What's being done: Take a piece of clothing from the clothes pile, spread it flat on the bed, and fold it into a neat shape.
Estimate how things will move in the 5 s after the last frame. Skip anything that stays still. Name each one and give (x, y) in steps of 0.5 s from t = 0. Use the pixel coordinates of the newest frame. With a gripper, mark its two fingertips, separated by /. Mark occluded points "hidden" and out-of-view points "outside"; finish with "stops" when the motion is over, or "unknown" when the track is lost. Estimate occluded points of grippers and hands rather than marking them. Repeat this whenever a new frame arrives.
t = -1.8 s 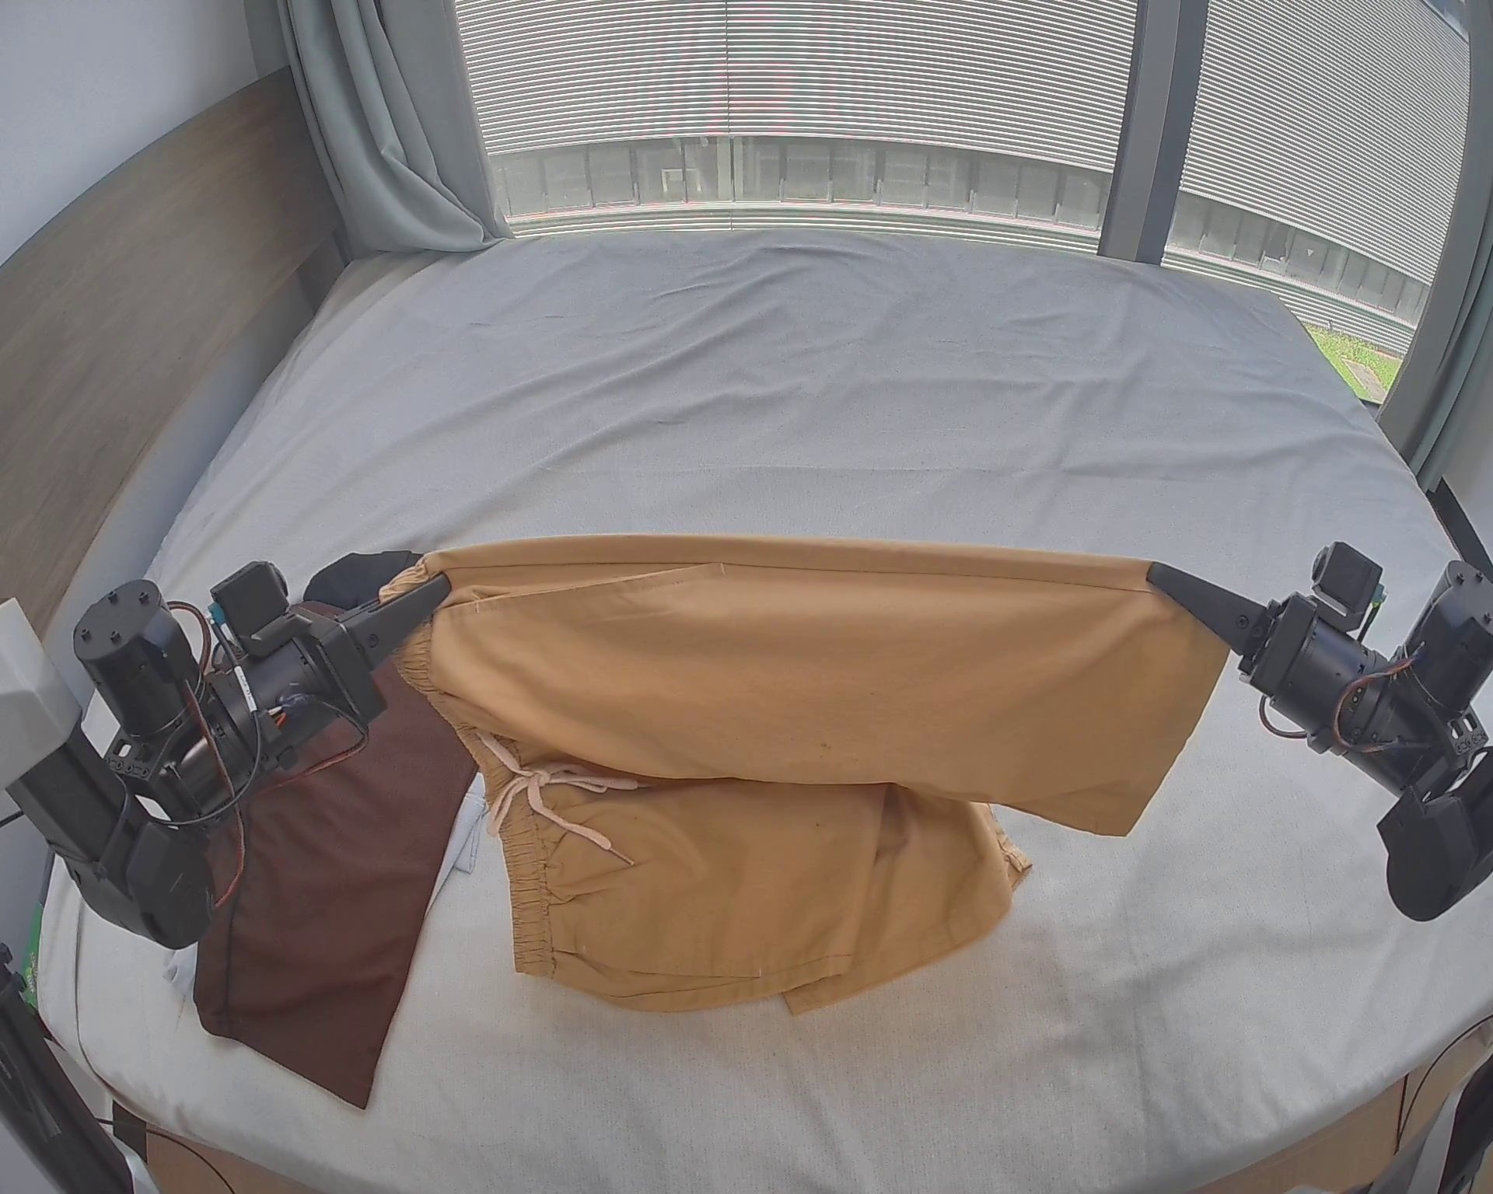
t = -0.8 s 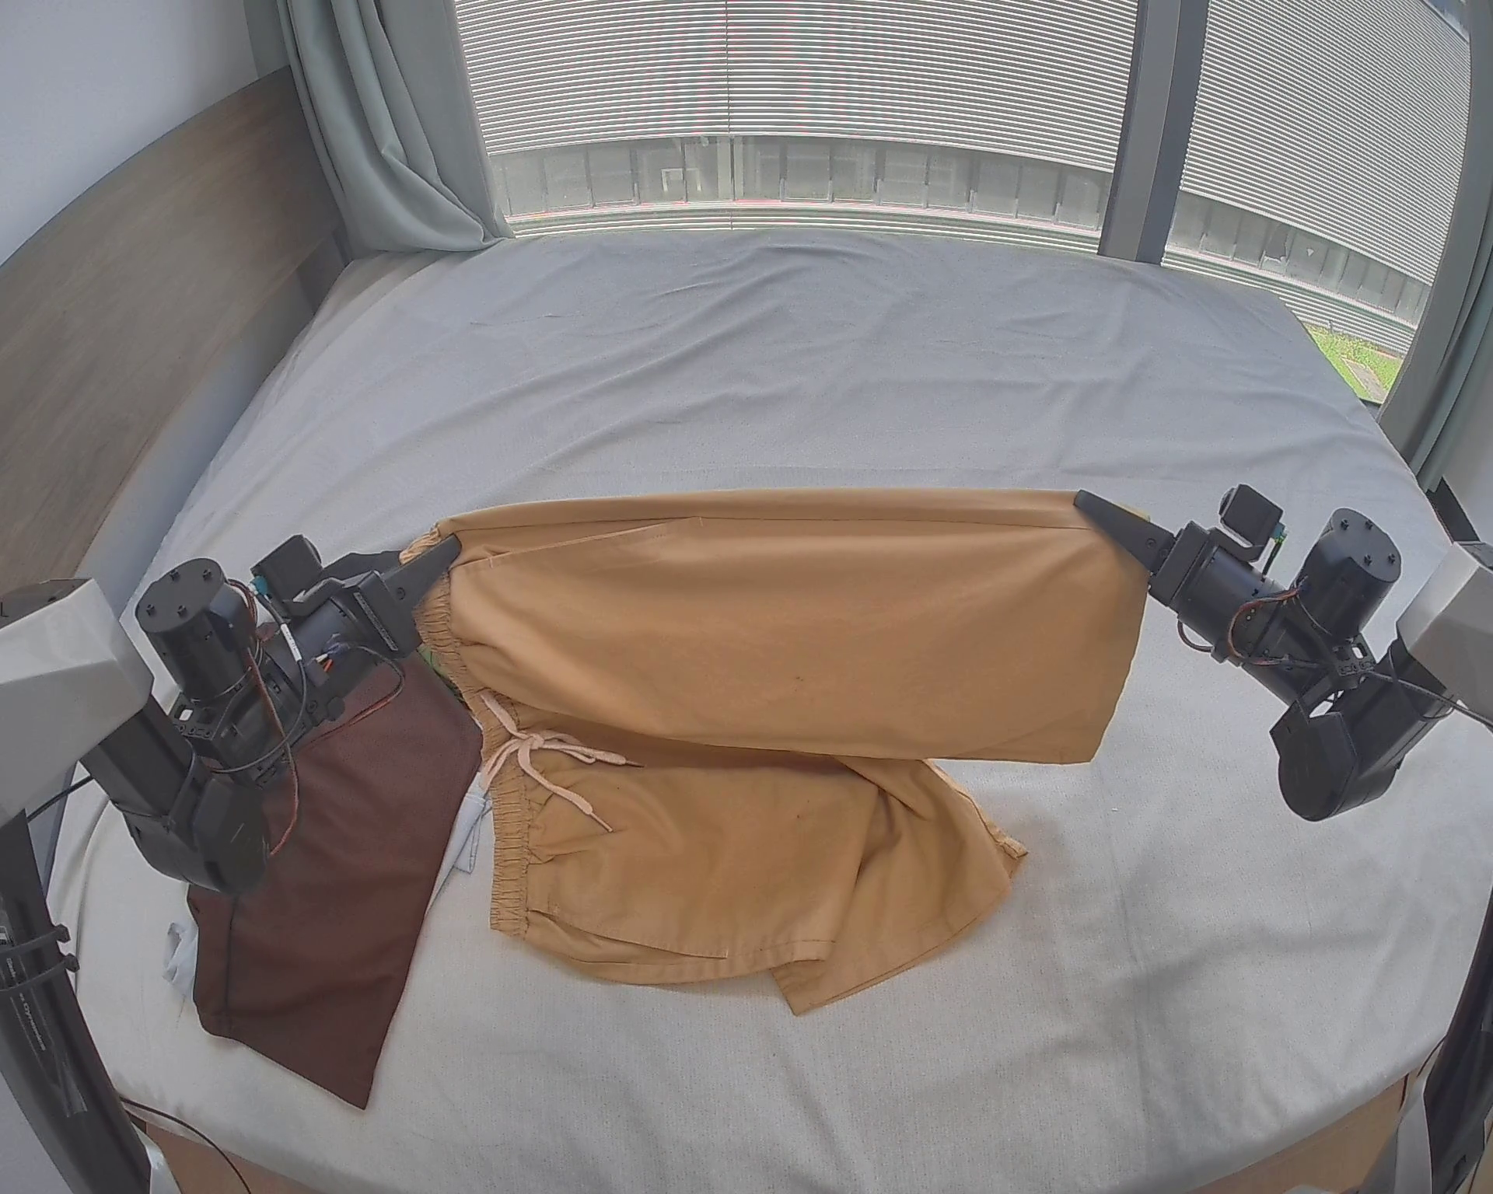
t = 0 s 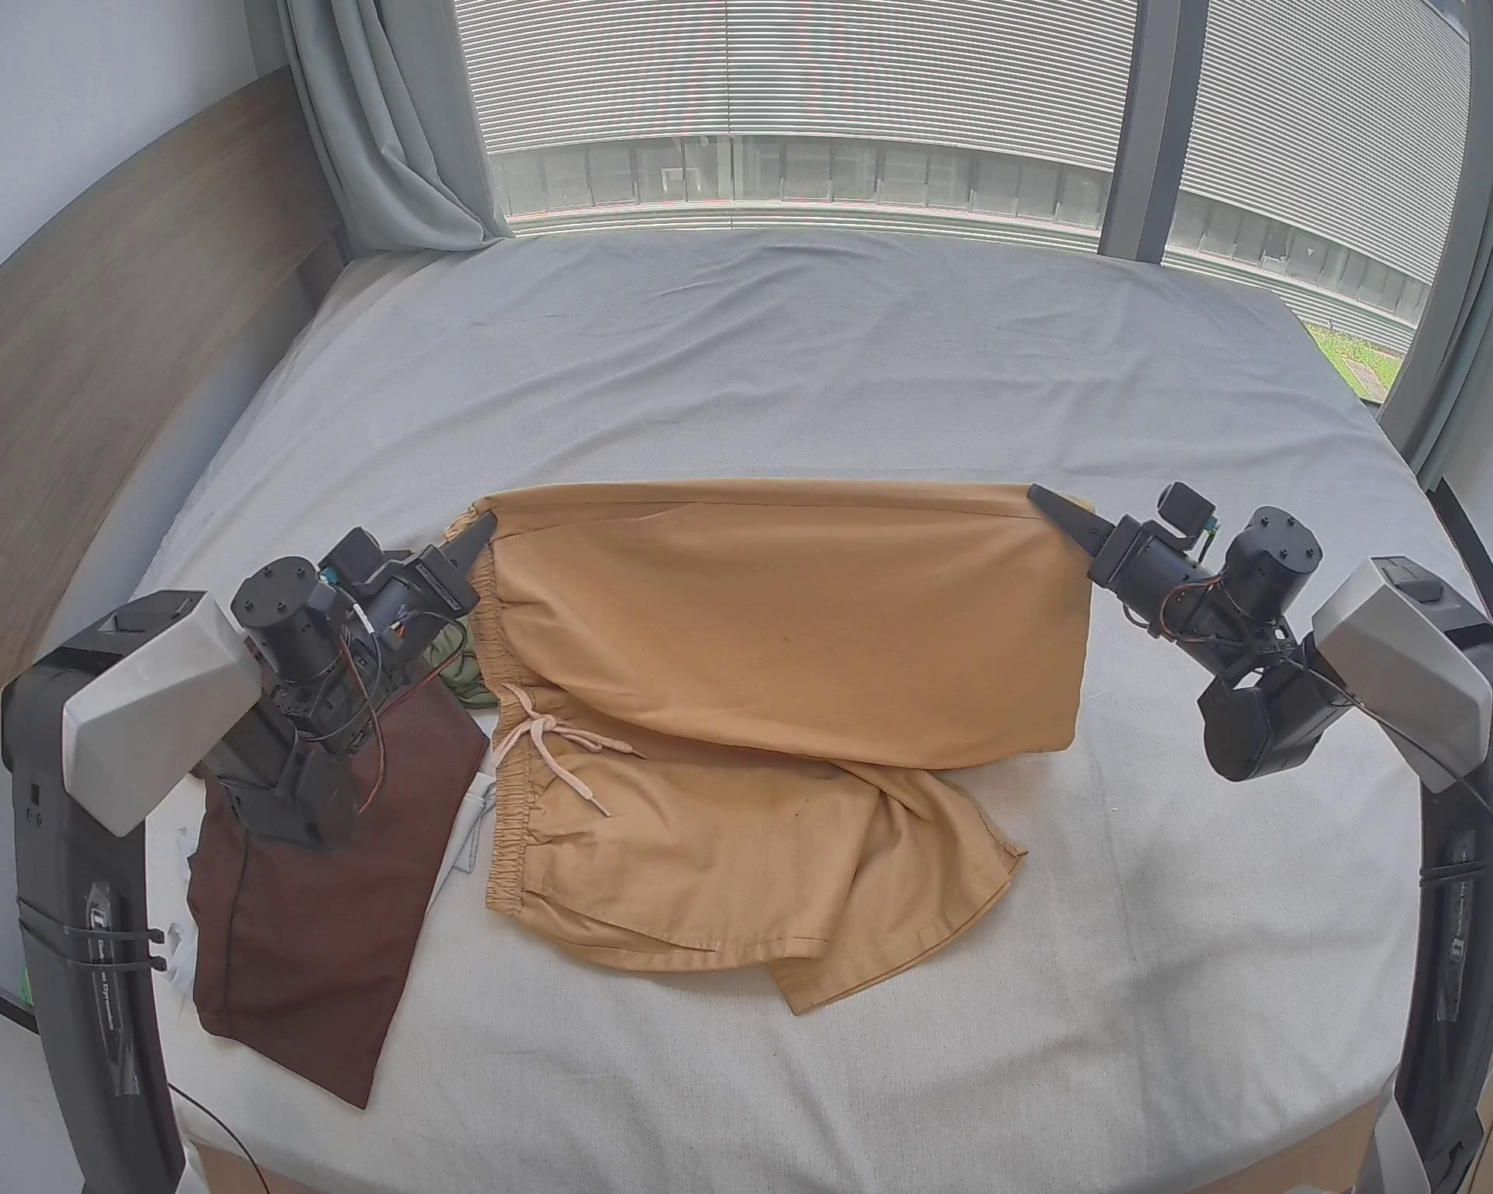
tan drawstring shorts: (765, 707) (761, 709) (756, 732) (752, 746) stops
robot's left gripper: (485, 524)/(489, 522) (500, 525)/(503, 522) (492, 558)/(537, 520) (500, 593)/(547, 553) (455, 638)/(504, 599) (429, 676)/(485, 691) (422, 706)/(481, 745) stops
robot's right gripper: (1038, 488)/(1039, 489) (1016, 487)/(1017, 488) (999, 472)/(1029, 486) (989, 515)/(1023, 533) (1002, 550)/(1036, 572) (1026, 600)/(1055, 622) (1034, 666)/(1065, 679) (1015, 770)/(1060, 775) (997, 833)/(1045, 843) (973, 859)/(1019, 883) (950, 845)/(995, 873)

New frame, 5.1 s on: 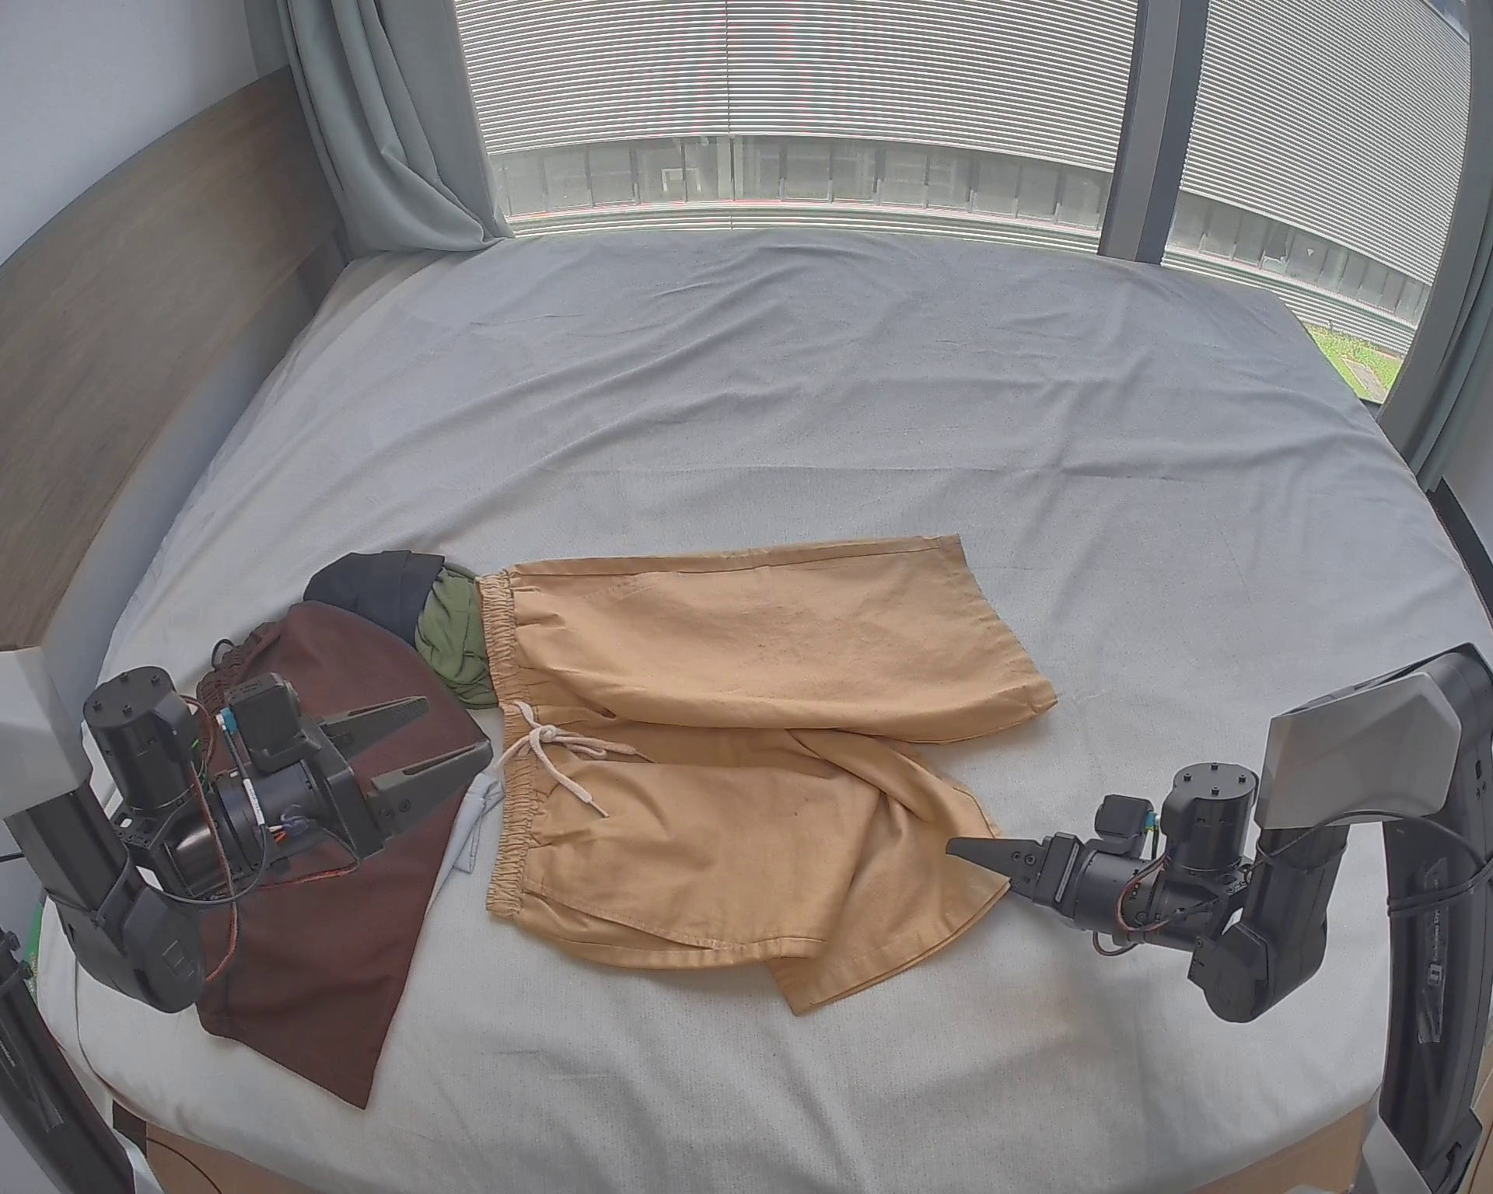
robot's left gripper: (426, 707)/(487, 753) (428, 711)/(489, 757) (429, 713)/(489, 759) (430, 715)/(490, 760) (434, 719)/(495, 764) (436, 719)/(496, 764) (439, 722)/(499, 767) (440, 724)/(501, 769) stops
robot's right gripper: (952, 840)/(996, 870) (977, 825)/(992, 836) (1010, 793)/(1012, 794) (1030, 759)/(1032, 760) (1035, 734)/(1037, 735) (1028, 710)/(1030, 711) (1017, 697)/(1019, 699) (998, 695)/(1040, 711) (1038, 747)/(1083, 750) (1026, 816)/(1073, 809) (979, 899)/(1029, 880)

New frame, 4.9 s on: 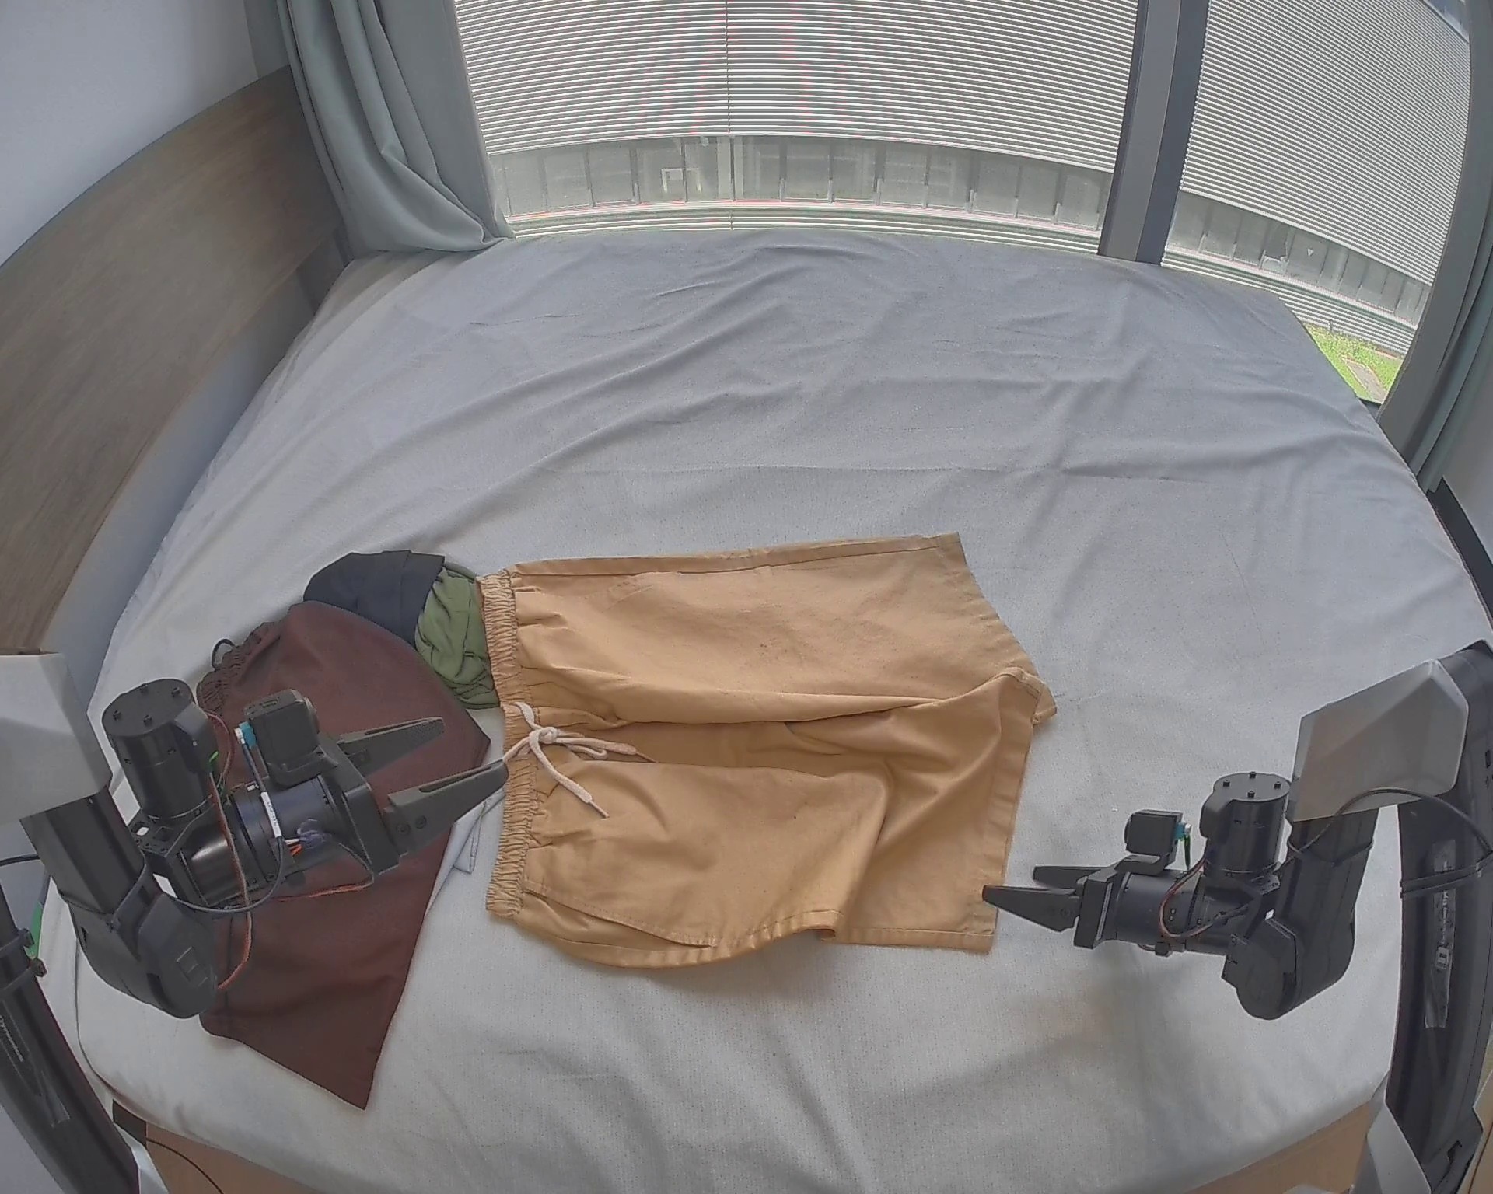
tan drawstring shorts: (761, 746) (761, 746) (761, 746) (762, 747) (770, 752) (772, 753) (772, 753) (773, 755) (775, 761) (778, 766) (778, 774)
robot's left gripper: (442, 728)/(502, 772) (456, 762)/(516, 803) (457, 770)/(516, 809) (460, 773)/(519, 812) (465, 793)/(526, 836) (464, 830)/(519, 864) (475, 879)/(528, 903) (487, 897)/(540, 917) (510, 898)/(543, 910) (507, 919)/(511, 920) (492, 919)/(496, 920)
robot's right gripper: (988, 887)/(1037, 869) (957, 930)/(1008, 909) (938, 943)/(988, 923) (964, 932)/(967, 930) (1019, 935)/(1022, 934) (1040, 916)/(1043, 916) (1039, 913)/(1042, 912) (1036, 912)/(1039, 911) (1034, 912)/(1037, 911) (1048, 932)/(1051, 931) (1063, 962)/(1066, 961)

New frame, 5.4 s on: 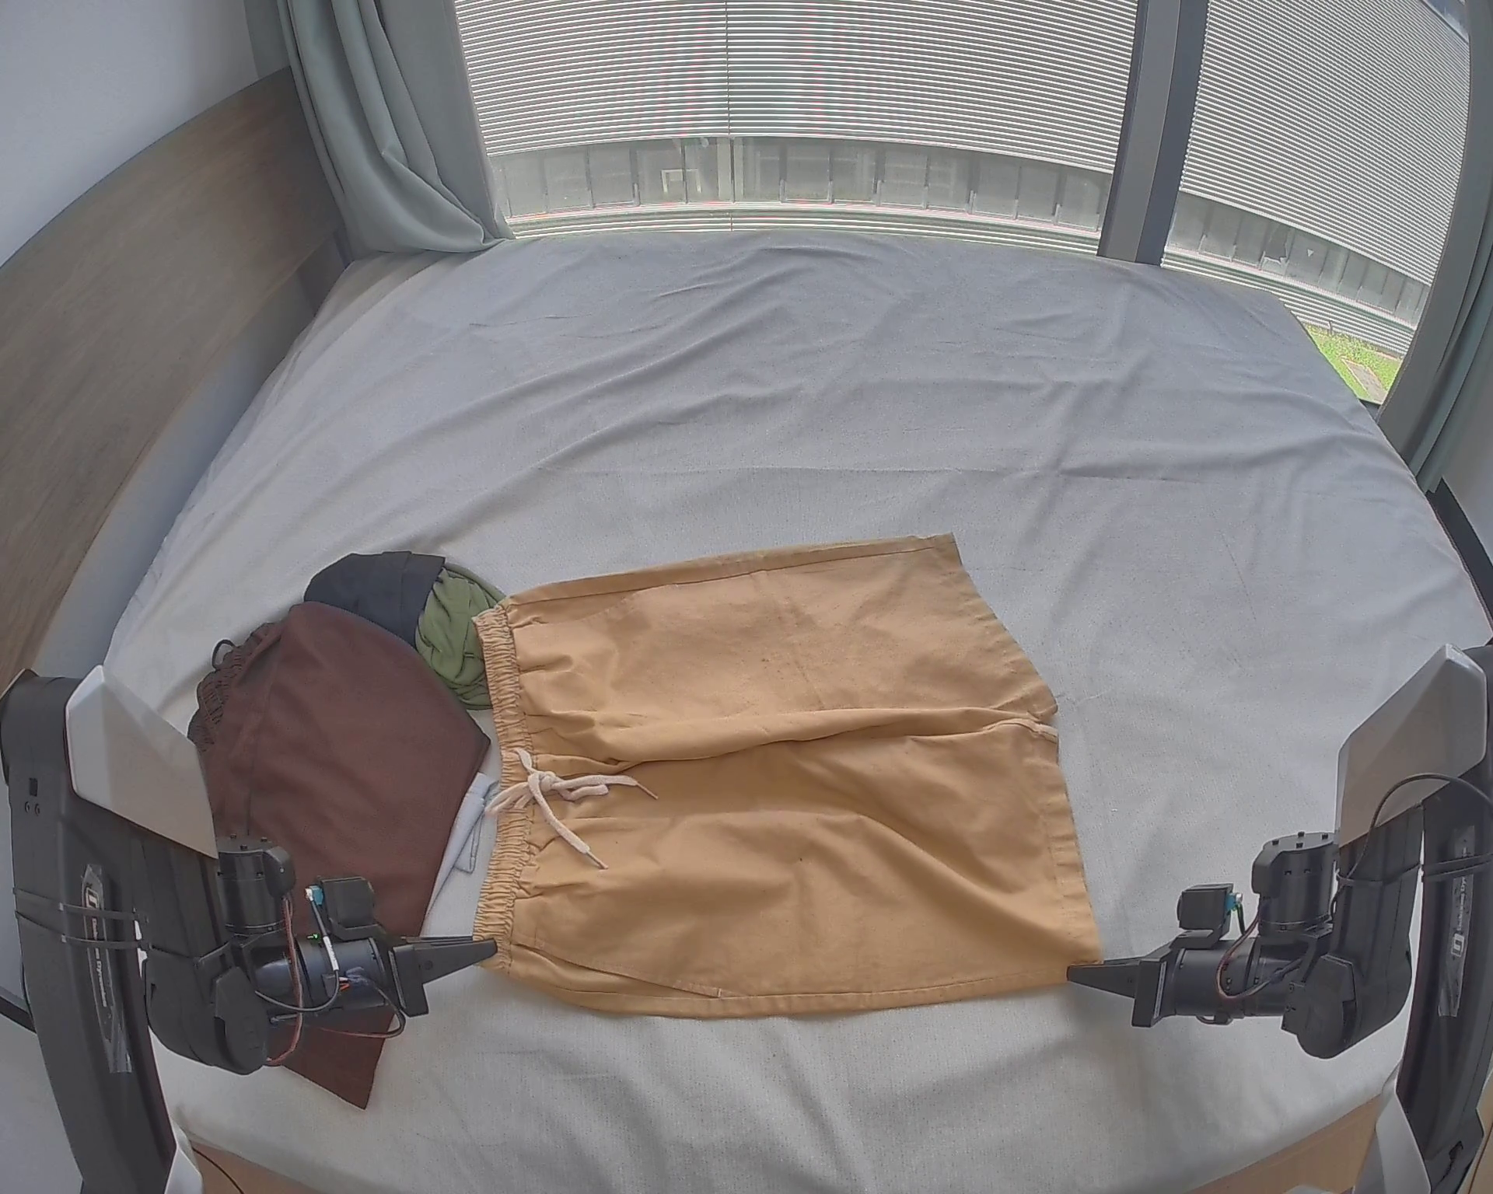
tan drawstring shorts: (777, 784) (779, 788) (779, 788) (779, 788) (779, 788) (779, 788) (780, 790) (783, 803) (785, 817) (782, 808) (777, 782)
robot's left gripper: (490, 947)/(493, 949) (489, 947)/(492, 949) (472, 932)/(521, 958) (482, 945)/(528, 970) (512, 965)/(515, 967) (512, 963)/(516, 965) (513, 956)/(516, 958) (499, 971)/(502, 973) (494, 1006)/(496, 1008) (486, 957)/(488, 958) (483, 897)/(484, 898)
robot's right gripper: (1071, 969)/(1074, 968) (1073, 979)/(1077, 977) (1045, 979)/(1093, 953) (1043, 974)/(1091, 947) (1040, 980)/(1086, 952) (1043, 988)/(1082, 961) (1065, 980)/(1068, 978) (1071, 999)/(1073, 997) (1075, 1021)/(1078, 1019) (1073, 963)/(1075, 961) (1081, 859)/(1083, 856)

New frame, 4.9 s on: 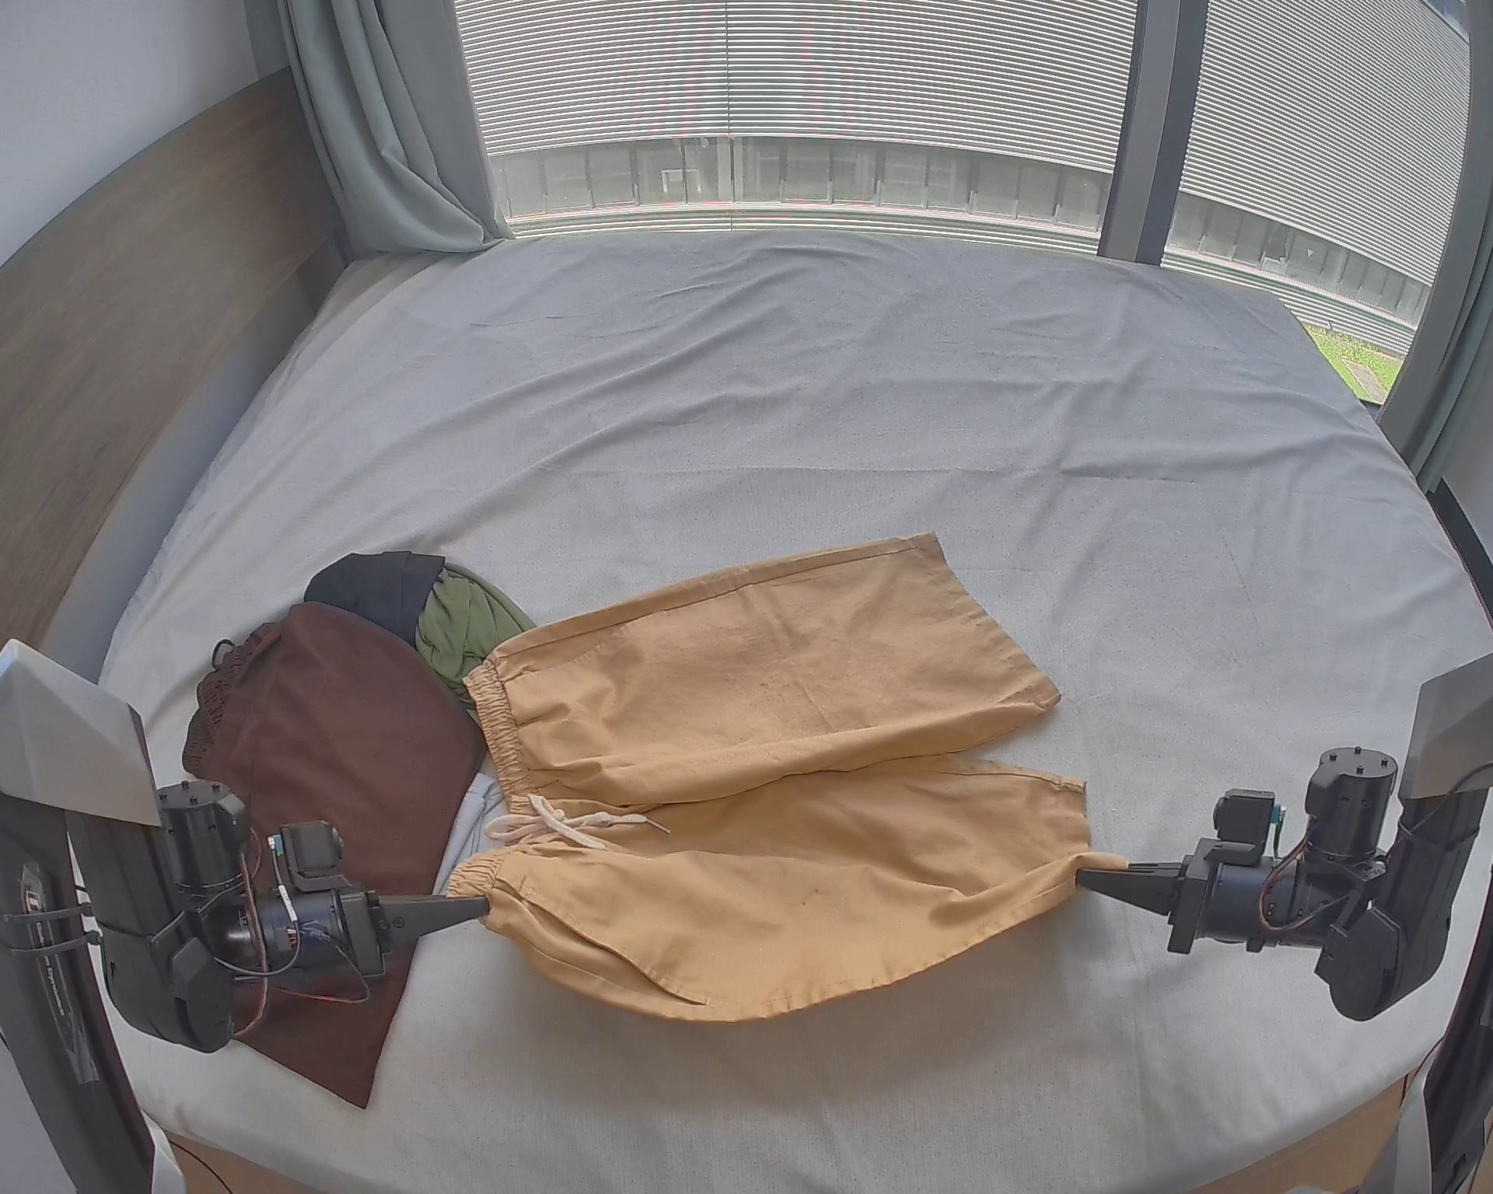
tan drawstring shorts: (777, 786) (774, 766) (772, 745) (772, 727) (772, 710) (774, 705) (776, 697) (778, 689) (783, 680) stops
robot's left gripper: (483, 906)/(484, 907) (481, 869)/(483, 869) (477, 842)/(479, 842) (471, 818)/(473, 818) (461, 785)/(463, 784) (450, 768)/(452, 767) (444, 750)/(446, 749) (440, 715)/(442, 713) (453, 704)/(455, 701) (456, 696)/(459, 693) (462, 676)/(465, 674)
robot's right gripper: (1080, 872)/(1082, 870) (1090, 821)/(1091, 819) (1100, 800)/(1102, 798) (1115, 774)/(1117, 772) (1119, 744)/(1121, 742) (1104, 704)/(1106, 703) (1095, 630)/(1097, 630) (1075, 585)/(1077, 585) (1047, 524)/(1048, 524) (1027, 510)/(1029, 511) (1012, 506)/(1013, 506)

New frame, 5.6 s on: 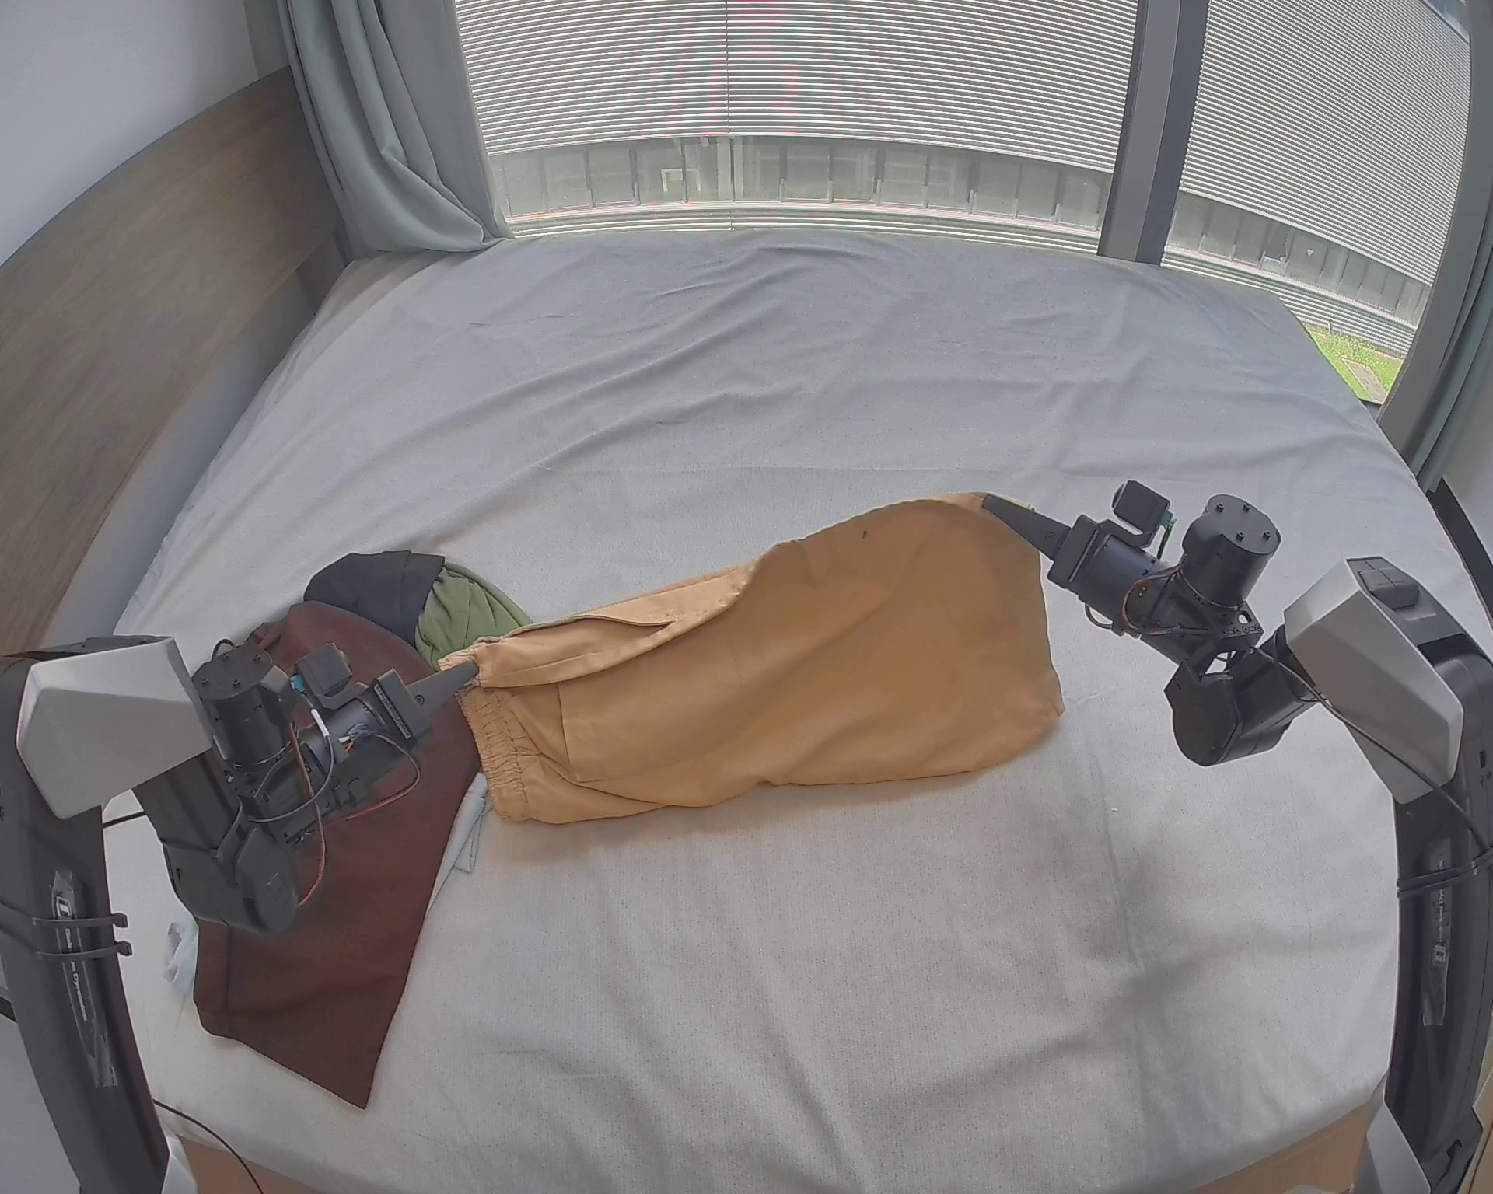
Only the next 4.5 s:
robot's left gripper: (470, 673)/(472, 670) (469, 674)/(472, 671) (446, 678)/(486, 637) (434, 661)/(477, 623) (412, 617)/(449, 586) (424, 627)/(462, 601) (434, 654)/(484, 645) stops
robot's right gripper: (989, 499)/(991, 500) (980, 512)/(982, 513) (956, 507)/(987, 523) (950, 532)/(982, 547) (974, 639)/(1010, 649) (975, 662)/(1021, 679) (952, 719)/(1001, 735) (942, 737)/(993, 753) (927, 750)/(977, 767) (877, 719)/(924, 745)

